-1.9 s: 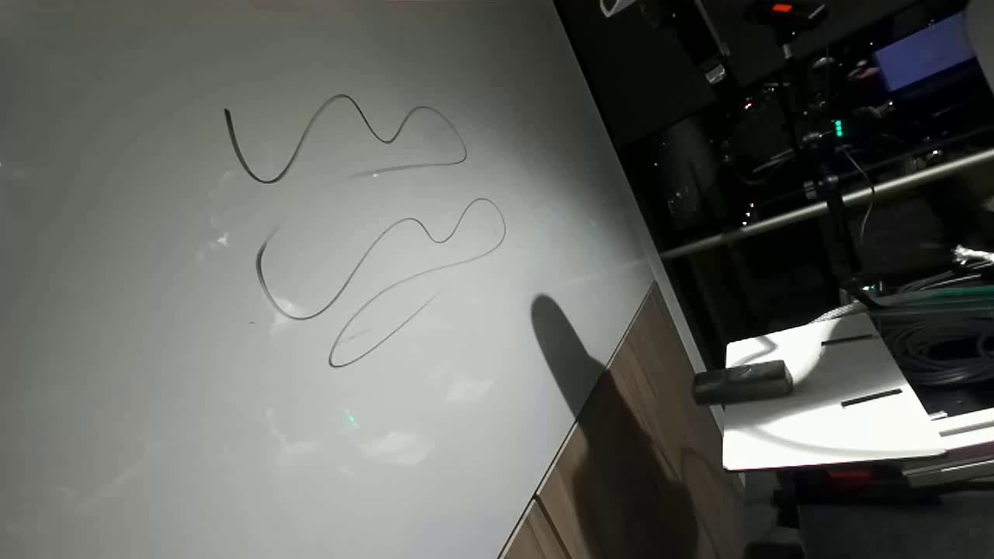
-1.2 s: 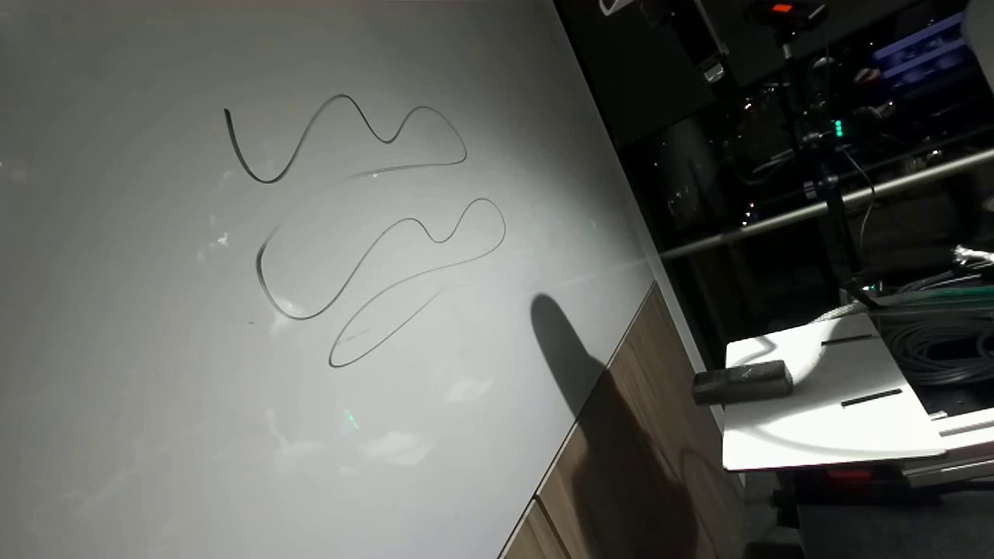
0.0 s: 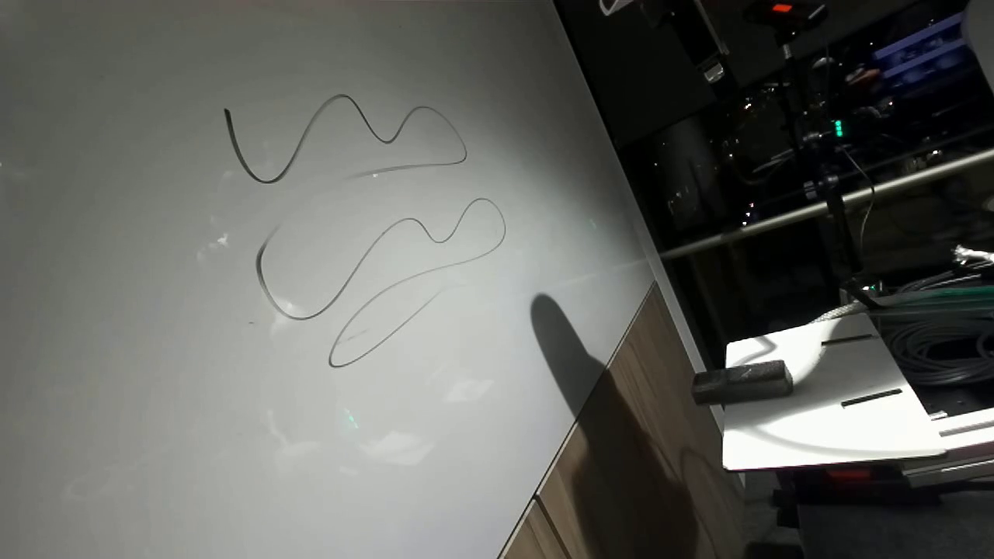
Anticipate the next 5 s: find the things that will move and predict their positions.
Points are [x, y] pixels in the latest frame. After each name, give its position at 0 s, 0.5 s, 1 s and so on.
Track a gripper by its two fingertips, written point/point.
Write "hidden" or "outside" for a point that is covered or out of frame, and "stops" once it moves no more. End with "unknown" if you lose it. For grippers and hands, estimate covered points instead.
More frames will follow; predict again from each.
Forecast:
gripper: [731, 92]/[730, 98] [731, 92]/[730, 98] [731, 92]/[730, 98] [731, 92]/[730, 98] [731, 92]/[730, 98] [731, 92]/[730, 99] [716, 107]/[720, 113] [701, 162]/[709, 176] [722, 219]/[734, 240] [728, 230]/[741, 252] [729, 232]/[743, 254]

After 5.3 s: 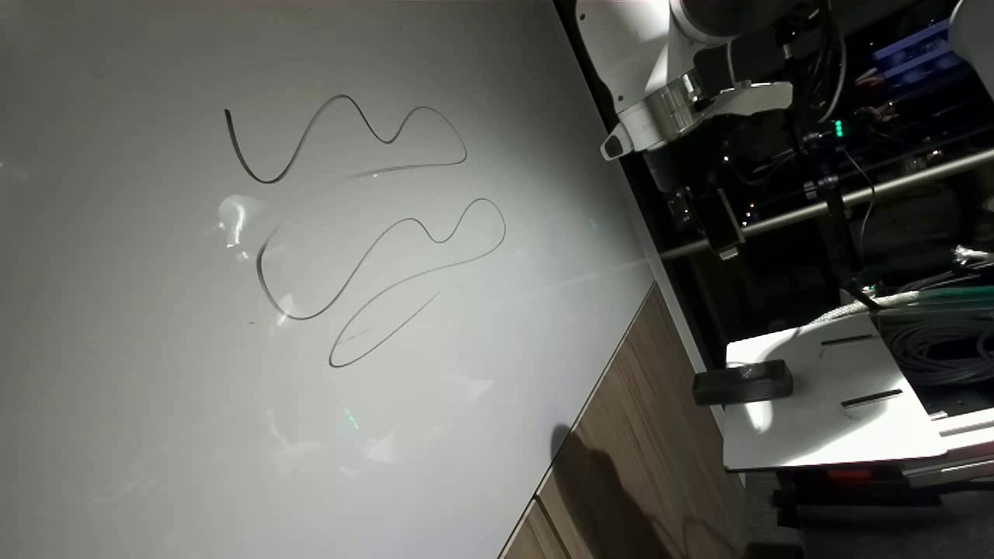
gripper: [721, 247]/[737, 273] [710, 279]/[722, 311] [719, 302]/[728, 337] [733, 325]/[743, 362] [750, 343]/[761, 382] [754, 350]/[763, 390] [752, 352]/[757, 391] [742, 352]/[746, 391] [740, 352]/[744, 390] [742, 354]/[747, 392] [744, 360]/[748, 392]

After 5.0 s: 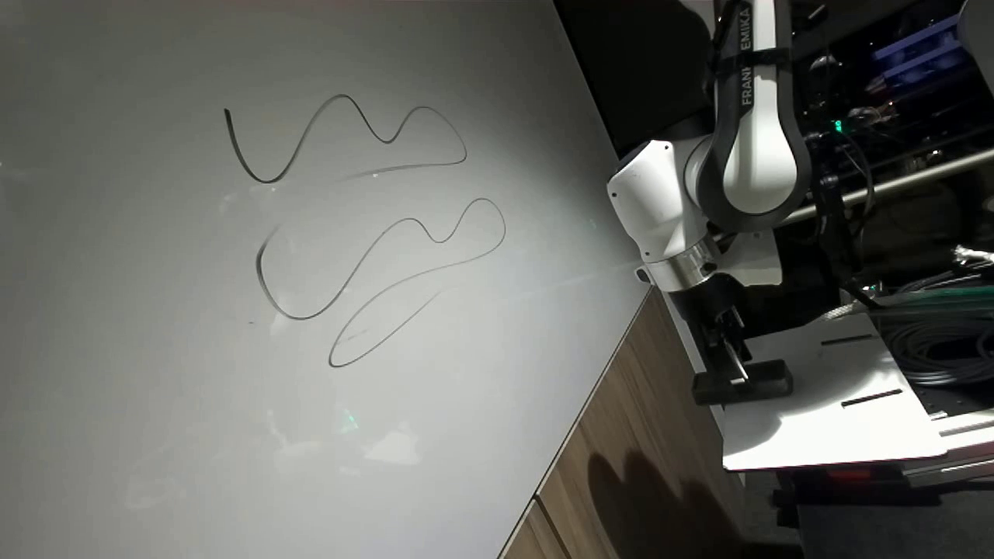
black whiteboard eraser: [742, 384] [741, 382] [727, 387] [686, 372] [582, 329] [421, 256] [310, 150] [290, 143] [284, 152] [266, 155] [225, 155]
gripper: [744, 360]/[748, 392] [746, 367]/[748, 388] [732, 370]/[735, 392] [702, 359]/[710, 382] [593, 314]/[601, 336] [442, 245]/[437, 264] [330, 138]/[315, 153] [309, 119]/[291, 135] [311, 153]/[292, 171] [301, 152]/[280, 170] [256, 149]/[229, 170]

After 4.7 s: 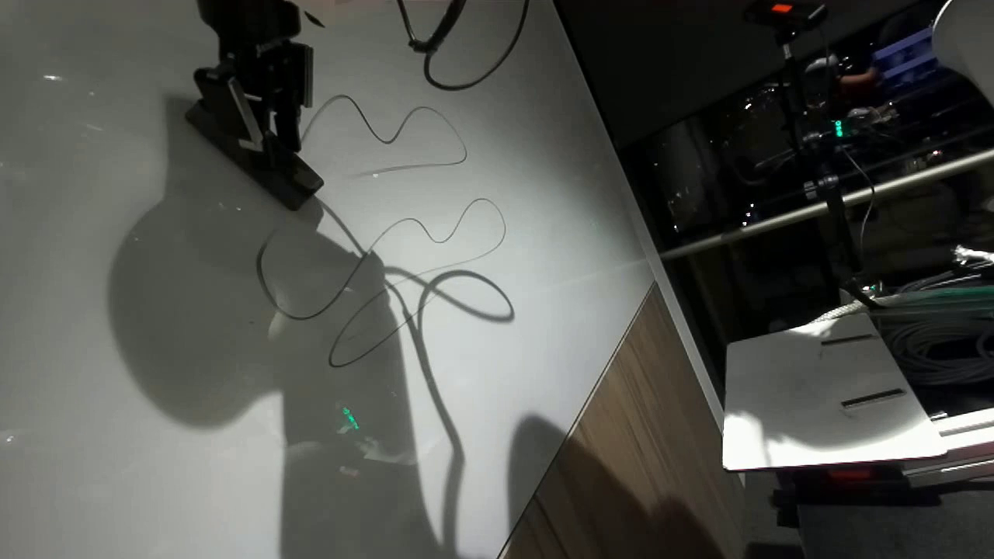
black whiteboard eraser: [255, 154] [217, 156] [280, 168] [366, 126] [431, 103] [451, 110] [442, 118] [433, 125] [394, 130] [367, 129] [386, 123]
gripper: [288, 151]/[264, 169] [253, 149]/[227, 171] [308, 161]/[291, 183] [402, 123]/[391, 142] [448, 95]/[438, 113] [471, 102]/[461, 119] [461, 115]/[451, 132] [458, 117]/[448, 135] [416, 124]/[406, 145] [347, 113]/[335, 137] [329, 98]/[319, 123]

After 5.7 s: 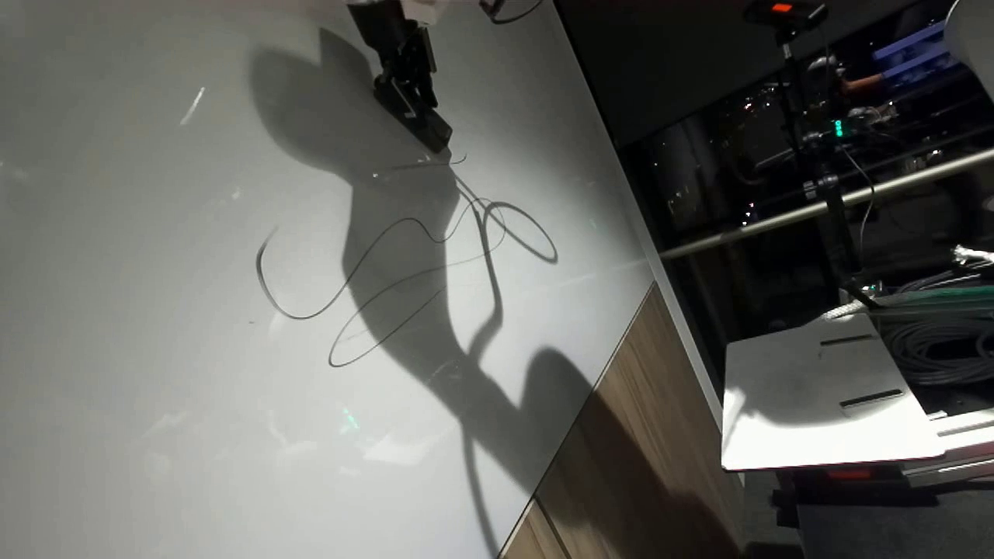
black whiteboard eraser: [413, 115] [460, 128] [488, 143] [464, 152] [418, 156] [347, 199] [284, 272] [275, 312] [288, 302] [340, 242] [416, 219]
gripper: [430, 108]/[421, 127] [473, 122]/[465, 140] [503, 136]/[496, 153] [479, 144]/[471, 161] [435, 149]/[425, 169] [370, 177]/[357, 201] [319, 259]/[304, 291] [324, 300]/[305, 335] [334, 287]/[317, 321] [375, 229]/[363, 257] [438, 209]/[428, 232]

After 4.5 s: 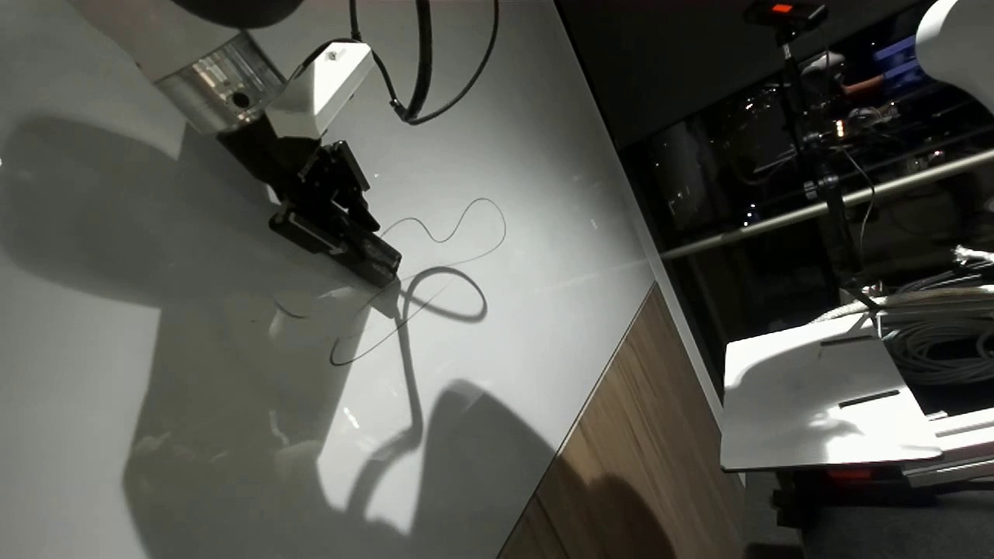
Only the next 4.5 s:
black whiteboard eraser: [335, 244] [411, 220] [457, 211] [500, 203] [526, 197] [506, 198] [477, 209] [436, 243] [399, 288] [384, 296]
gripper: [371, 232]/[359, 260] [433, 210]/[423, 234] [512, 206]/[504, 225] [558, 219]/[551, 236] [535, 185]/[528, 201] [513, 193]/[506, 209] [493, 197]/[487, 214] [452, 236]/[445, 257] [426, 272]/[418, 296] [411, 298]/[401, 327]

